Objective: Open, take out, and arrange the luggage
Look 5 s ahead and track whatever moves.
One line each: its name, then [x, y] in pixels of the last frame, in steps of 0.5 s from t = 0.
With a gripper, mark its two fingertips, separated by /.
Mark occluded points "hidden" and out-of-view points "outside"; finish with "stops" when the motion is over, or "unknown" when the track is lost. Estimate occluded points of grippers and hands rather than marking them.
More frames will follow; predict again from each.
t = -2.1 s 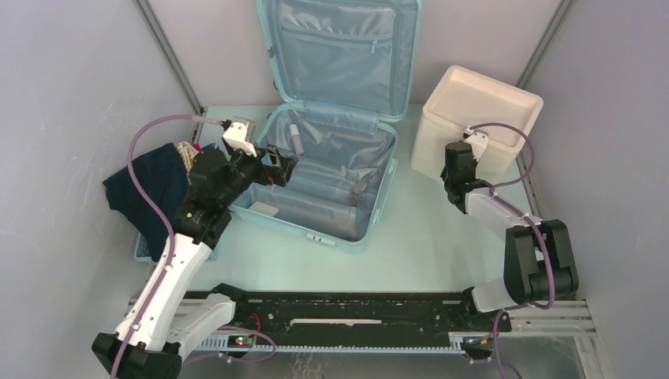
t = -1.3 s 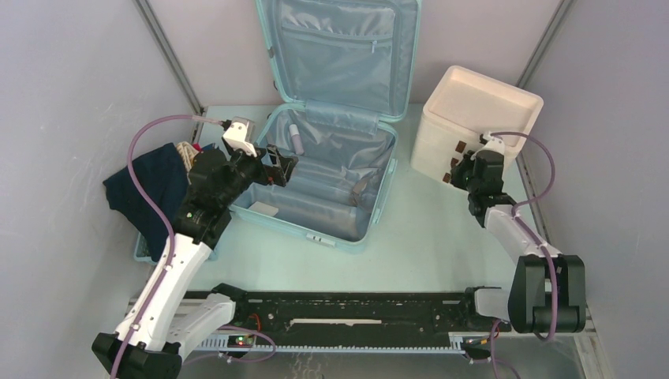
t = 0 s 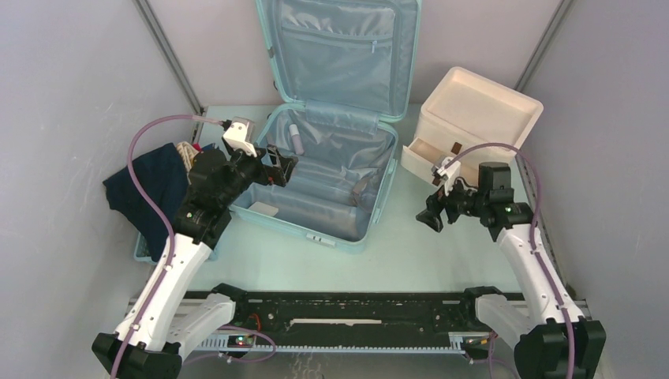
lilac bottle with white cap: [296, 139] [296, 139] [296, 139] [296, 139] [296, 139] [296, 139] [296, 139] [296, 139] [296, 142] [301, 137] [313, 155]
robot's left gripper: [267, 150]/[295, 157] [266, 151]/[295, 158] [267, 152]/[296, 159] [267, 153]/[296, 160] [277, 159]/[304, 164] [283, 141]/[304, 139] [288, 136]/[303, 133] [294, 149]/[302, 146] [296, 148]/[304, 146] [299, 153]/[306, 152] [314, 168]/[321, 168]
robot's right gripper: [416, 217]/[430, 197] [410, 194]/[420, 169] [427, 186]/[443, 168] [429, 190]/[442, 177] [428, 191]/[444, 171] [417, 198]/[431, 176] [418, 198]/[433, 176] [416, 199]/[430, 177] [412, 202]/[424, 179] [398, 210]/[405, 188] [392, 215]/[396, 193]

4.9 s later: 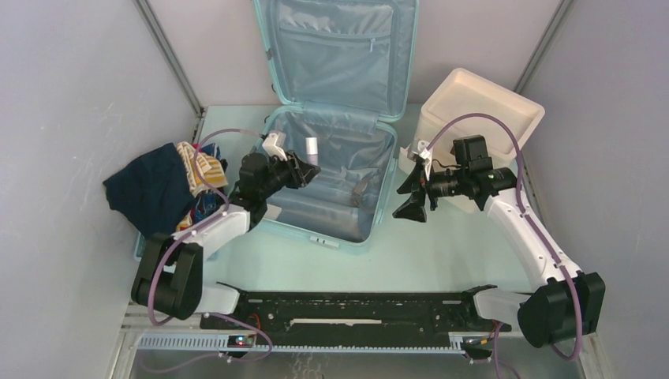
lilac bottle with white cap: [311, 153] [325, 167] [335, 175] [356, 191] [374, 204] [378, 207] [379, 207] [383, 206] [401, 200] [420, 194] [434, 185]
robot's left gripper: [312, 167]/[319, 167] [327, 180]/[332, 182] [338, 187]/[343, 190] [357, 200]/[361, 202] [375, 215]/[379, 217] [381, 214]/[385, 217] [380, 213]/[390, 223] [370, 209]/[384, 223] [320, 197]/[345, 212] [285, 196]/[315, 204] [285, 198]/[314, 206]
robot's right gripper: [393, 214]/[396, 192] [389, 216]/[390, 196] [388, 215]/[387, 196] [386, 216]/[384, 198] [377, 201]/[382, 192] [371, 203]/[372, 201] [371, 204]/[373, 202] [377, 205]/[378, 202] [391, 199]/[393, 194] [414, 190]/[418, 184] [429, 182]/[435, 177]

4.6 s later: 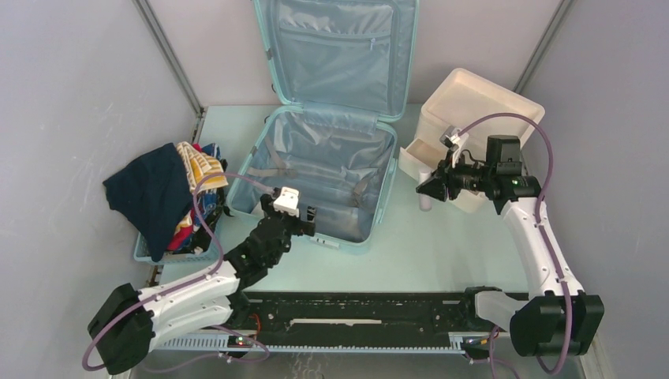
lilac bottle with white cap: [424, 191] [438, 182] [448, 176] hidden hidden hidden hidden hidden hidden hidden hidden
robot's right gripper: [418, 187]/[422, 182] [431, 179]/[437, 173] [443, 165]/[451, 160] [444, 168]/[452, 162] [440, 172]/[453, 162] [434, 172]/[446, 162] [421, 180]/[431, 169] [410, 191]/[418, 178] [408, 194]/[415, 181] [405, 199]/[410, 190] [415, 190]/[416, 189]

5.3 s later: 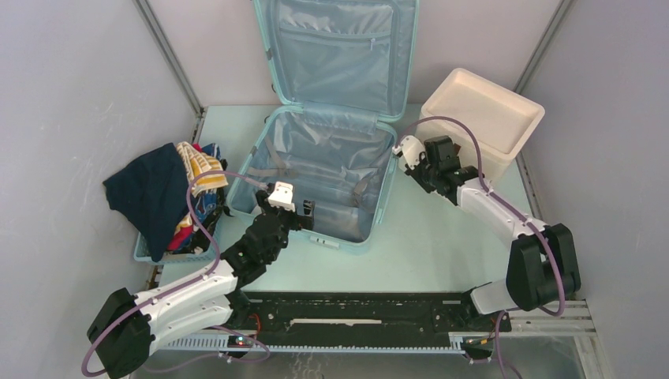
cream drawer with brown tab: [445, 173] [452, 167] [452, 166] [455, 164] stops
robot's right gripper: [424, 178]/[424, 177] [428, 176]/[428, 176] [441, 187]/[441, 187] [446, 185]/[448, 182] [458, 181]/[459, 180] [466, 173]/[468, 171] [455, 178]/[463, 171] [430, 186]/[441, 173] [427, 199]/[434, 182] [450, 193]/[439, 175] [451, 184]/[441, 174]

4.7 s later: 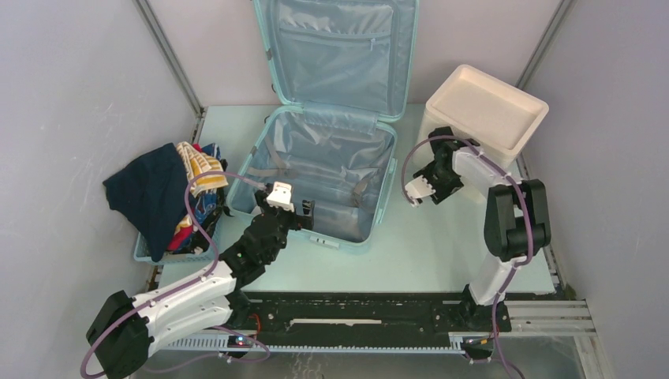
cream drawer with brown tab: [450, 176] [450, 176] [450, 176] [446, 181] [442, 186] stops
robot's left gripper: [282, 193]/[312, 200] [282, 192]/[312, 199] [282, 192]/[312, 198] [282, 192]/[312, 198] [281, 192]/[310, 198] [281, 178]/[310, 183] [292, 195]/[319, 197] [294, 133]/[317, 120] [285, 125]/[307, 107] [299, 144]/[325, 152] [301, 156]/[323, 177]
robot's right gripper: [450, 189]/[438, 175] [449, 182]/[443, 176] [443, 178]/[443, 178] [430, 193]/[430, 193] [424, 206]/[417, 191] [410, 210]/[417, 181] [400, 220]/[402, 195] [409, 216]/[414, 190] [410, 214]/[416, 190] [417, 196]/[426, 171] [405, 187]/[406, 162]

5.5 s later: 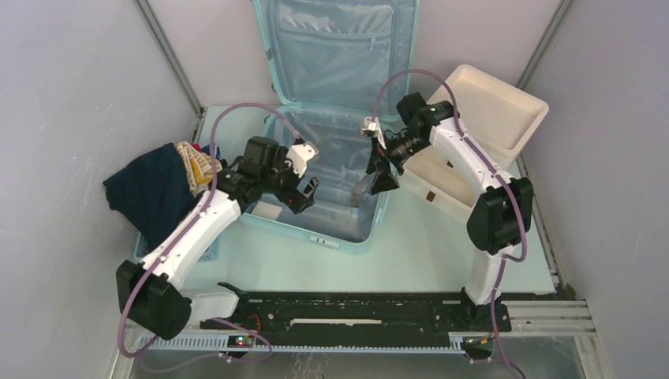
small white box: [267, 211] [267, 211] hidden hidden hidden hidden [278, 227] stops
robot's left gripper: [293, 180]/[313, 201] [280, 191]/[299, 212] [277, 205]/[291, 229] [284, 219]/[291, 239] [296, 234]/[296, 234] [312, 233]/[315, 243] [293, 172]/[309, 184] [260, 139]/[280, 141] [247, 147]/[269, 149] [244, 183]/[266, 187] [245, 189]/[267, 194]
robot's right gripper: [371, 192]/[368, 173] [364, 181]/[364, 165] [364, 184]/[363, 169] [362, 186]/[361, 171] [365, 188]/[364, 173] [373, 187]/[376, 173] [379, 176]/[386, 162] [372, 207]/[367, 187] [352, 244]/[342, 224] [363, 228]/[348, 206] [354, 245]/[333, 231]

